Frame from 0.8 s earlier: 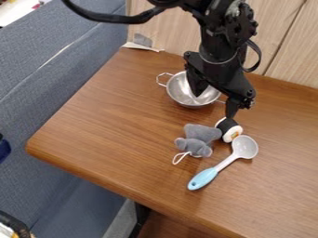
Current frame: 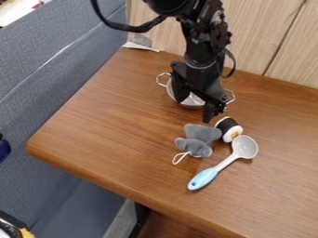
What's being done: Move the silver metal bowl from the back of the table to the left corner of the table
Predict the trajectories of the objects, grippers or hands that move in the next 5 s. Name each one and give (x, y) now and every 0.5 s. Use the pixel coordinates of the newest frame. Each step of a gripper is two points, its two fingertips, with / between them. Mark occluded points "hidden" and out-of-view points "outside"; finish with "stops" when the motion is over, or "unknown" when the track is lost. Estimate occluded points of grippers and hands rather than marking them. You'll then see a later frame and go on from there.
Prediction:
silver metal bowl with handles: (194, 89) (194, 89) (194, 89) (190, 87) (182, 85) (152, 91) (108, 99) (74, 108) (77, 119) (80, 120) (81, 121)
black robot gripper: (179, 103)/(206, 122) (185, 94)/(204, 117) (186, 98)/(199, 119) (189, 100)/(196, 114) (186, 101)/(190, 108) (160, 108)/(163, 114) (122, 118)/(126, 124) (92, 127)/(96, 133) (91, 134)/(97, 141) (87, 132)/(106, 146) (89, 129)/(114, 149)

